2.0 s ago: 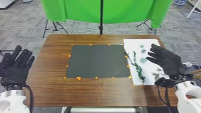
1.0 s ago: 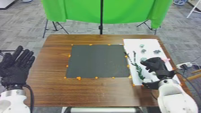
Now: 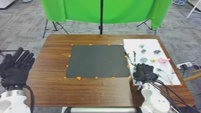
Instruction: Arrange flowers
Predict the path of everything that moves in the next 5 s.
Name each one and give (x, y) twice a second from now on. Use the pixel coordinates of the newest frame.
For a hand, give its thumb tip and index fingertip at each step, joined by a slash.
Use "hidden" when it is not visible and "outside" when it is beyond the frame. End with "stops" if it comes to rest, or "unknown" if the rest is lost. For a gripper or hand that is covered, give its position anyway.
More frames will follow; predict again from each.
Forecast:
green leafy sprig: (139, 73) (141, 73) (125, 66) (106, 60) (91, 66) (88, 69) (88, 70) (86, 69) (82, 68) stops
left hand: (9, 55)/(21, 48) (9, 56)/(21, 49) (8, 57)/(21, 51) (10, 57)/(23, 51) (19, 53)/(32, 48) (18, 54)/(31, 48) (13, 57)/(27, 51) (15, 58)/(28, 52) (17, 57)/(30, 51) (15, 58)/(28, 51) (5, 59)/(22, 51)
right hand: (134, 74)/(137, 68) (139, 75)/(142, 70) (123, 66)/(126, 63) (103, 58)/(106, 55) (89, 63)/(92, 60) (88, 66)/(91, 62) (91, 69)/(90, 63) (91, 74)/(92, 66) (83, 74)/(84, 66) (86, 75)/(87, 67) (124, 61)/(127, 55)

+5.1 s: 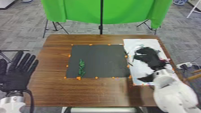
thin three-branched sprig: hidden (165, 75) (163, 74) (162, 72) (136, 63) (116, 59) (106, 64) (95, 68) stops
left hand: (3, 59)/(21, 51) (3, 60)/(19, 51) (4, 60)/(20, 52) (5, 60)/(21, 52) (10, 58)/(26, 51) (16, 56)/(31, 50) (22, 55)/(36, 49) (27, 54)/(41, 48) (25, 55)/(39, 49) (24, 56)/(37, 50) (22, 57)/(35, 51)
right hand: (134, 57)/(136, 51) (165, 67)/(173, 65) (163, 70)/(170, 67) (162, 73)/(166, 68) (136, 63)/(140, 60) (116, 60)/(120, 56) (105, 64)/(108, 60) (94, 68)/(97, 64) (93, 68)/(96, 64) (100, 66)/(103, 62) (111, 62)/(114, 58)

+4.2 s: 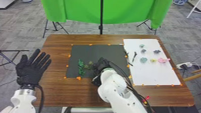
long dark twig: (128, 58) (128, 58) (128, 58) (128, 58) (128, 59) (129, 59) (128, 59) (127, 61) (126, 63) (121, 65) (111, 68)
short dark twig: (134, 57) hidden hidden hidden hidden hidden hidden hidden hidden hidden (114, 67)
left hand: (25, 55)/(38, 50) (23, 56)/(37, 50) (21, 57)/(35, 51) (20, 58)/(33, 52) (22, 59)/(35, 53) (24, 59)/(36, 53) (24, 59)/(36, 53) (25, 60)/(37, 53) stops
right hand: (93, 68)/(95, 64) (104, 64)/(107, 60) (116, 61)/(119, 57) (127, 57)/(131, 53) (128, 57)/(131, 53) (129, 57)/(132, 53) (127, 56)/(131, 52) (125, 57)/(130, 53) (124, 59)/(128, 55) (119, 62)/(123, 58) (111, 68)/(114, 63)

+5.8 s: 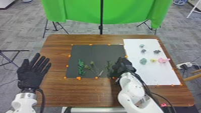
light blue flower: (143, 61) (143, 61) (143, 61) (143, 61) (143, 61) hidden hidden (117, 56) hidden hidden hidden
left hand: (26, 59)/(38, 54) (27, 60)/(39, 55) (27, 61)/(39, 55) (27, 61)/(39, 55) (26, 61)/(39, 55) (25, 60)/(37, 54) (24, 60)/(36, 54) (22, 61)/(35, 55) (22, 61)/(35, 55) (22, 59)/(35, 53) (24, 58)/(36, 52)
right hand: (112, 68)/(116, 63) (108, 68)/(112, 64) (109, 67)/(113, 64) (109, 65)/(115, 62) (115, 61)/(121, 57) (131, 59)/(136, 55) (133, 59)/(135, 54) (120, 58)/(122, 53) (95, 59)/(94, 53) (74, 63)/(71, 56) (73, 67)/(70, 59)

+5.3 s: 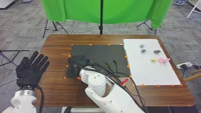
small yellow flower: (154, 61) (154, 61) (154, 61) (154, 61) (151, 59) (131, 56) (85, 51) hidden (82, 60) stops
left hand: (26, 57)/(36, 51) (26, 57)/(36, 52) (19, 61)/(32, 55) (18, 61)/(30, 54) (18, 61)/(31, 55) (20, 61)/(32, 55) (22, 60)/(35, 54) (23, 58)/(35, 51) (23, 58)/(35, 51) (20, 60)/(33, 53) (14, 61)/(27, 54)
right hand: (72, 70)/(69, 62) (74, 69)/(69, 60) (118, 51)/(120, 43) (154, 61)/(158, 56) (150, 59)/(153, 55) (131, 56)/(132, 52) (87, 51)/(84, 46) (83, 57)/(80, 51) (82, 54)/(80, 47) (120, 52)/(121, 45) (157, 67)/(159, 59)

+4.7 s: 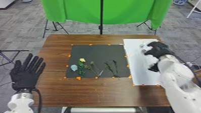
pink lily flower: hidden (163, 60) hidden hidden hidden (88, 64) (90, 66) (95, 67) (95, 68) (96, 69) (96, 70)
left hand: (18, 61)/(31, 54) (15, 61)/(28, 54) (17, 61)/(30, 54) (19, 60)/(32, 54) (20, 59)/(33, 53) (22, 58)/(35, 52) (23, 58)/(35, 53) (22, 59)/(35, 53) (22, 59)/(34, 53) stops
right hand: (145, 54)/(148, 46) (158, 64)/(161, 58) (150, 60)/(153, 56) (126, 61)/(127, 57) (102, 62)/(100, 58) (88, 64)/(85, 60) (90, 66)/(87, 61) (94, 67)/(91, 63) (93, 66)/(91, 62) (95, 69)/(94, 63) (98, 73)/(98, 66)

